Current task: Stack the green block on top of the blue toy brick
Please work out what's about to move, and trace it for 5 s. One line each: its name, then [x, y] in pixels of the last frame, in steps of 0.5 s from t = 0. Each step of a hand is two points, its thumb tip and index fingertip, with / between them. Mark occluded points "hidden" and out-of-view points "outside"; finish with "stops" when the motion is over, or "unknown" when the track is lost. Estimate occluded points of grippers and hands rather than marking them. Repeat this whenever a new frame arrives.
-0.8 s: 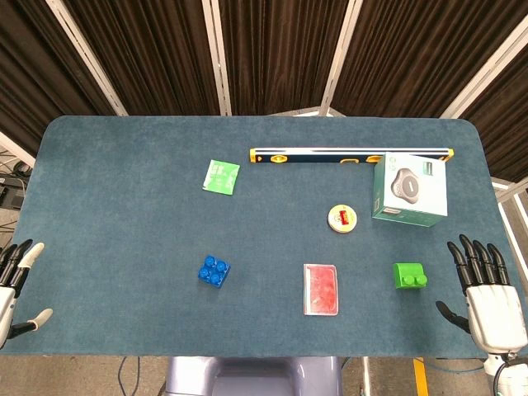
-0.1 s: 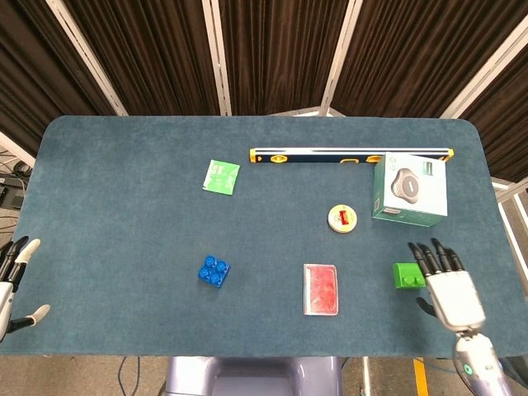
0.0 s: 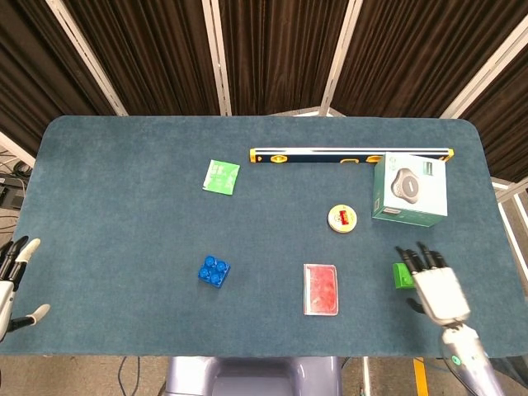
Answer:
green block: [410, 276] [410, 276] [411, 274] [387, 273] hidden [233, 276] [216, 268] hidden hidden hidden [214, 265]
left robot hand: [48, 306]/[39, 240] [44, 307]/[33, 241] [44, 307]/[33, 241] [44, 307]/[34, 241] [43, 306]/[32, 240] [36, 299]/[21, 234] [26, 296]/[7, 232] stops
right robot hand: [408, 299]/[397, 247] [402, 293]/[389, 247] [403, 288]/[393, 250] [385, 288]/[369, 255] [313, 292]/[294, 275] [237, 291]/[217, 286] [206, 285]/[187, 280] [203, 280]/[183, 276] [205, 282]/[185, 279] [206, 282]/[177, 272] [237, 265]/[209, 243]

